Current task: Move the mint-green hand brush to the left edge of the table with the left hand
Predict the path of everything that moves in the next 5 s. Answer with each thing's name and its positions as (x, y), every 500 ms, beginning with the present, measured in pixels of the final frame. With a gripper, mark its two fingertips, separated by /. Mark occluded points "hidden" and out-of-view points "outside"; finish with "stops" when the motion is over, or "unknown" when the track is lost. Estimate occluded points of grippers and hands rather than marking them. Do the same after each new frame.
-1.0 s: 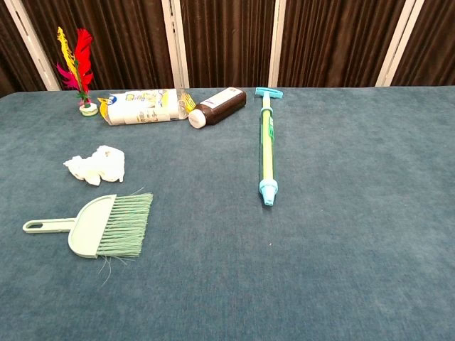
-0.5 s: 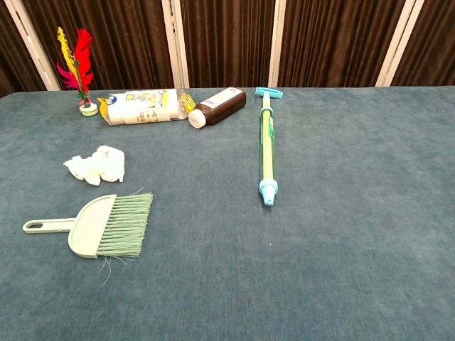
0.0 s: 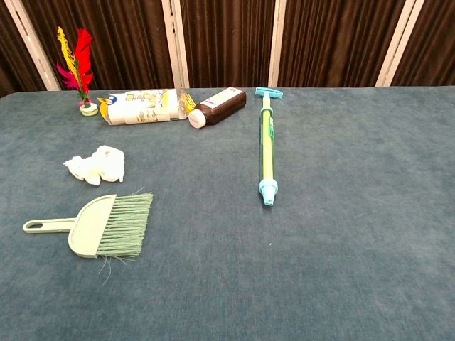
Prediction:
mint-green hand brush: (102, 225) (102, 225) (106, 224) (107, 224) (117, 204) (127, 171) (57, 158) (10, 116) (52, 139) (16, 158) hidden
crumpled white tissue: (99, 166) (99, 166) (99, 166) (99, 166) (99, 166) (99, 166) hidden (19, 156) (24, 157) (18, 156) (12, 151)
left gripper with orange fingertips: outside (32, 207)/(22, 227) (54, 213)/(45, 233) (59, 217)/(53, 233) (69, 186)/(64, 200) (83, 145)/(78, 157) outside outside (13, 121)/(8, 134) outside outside

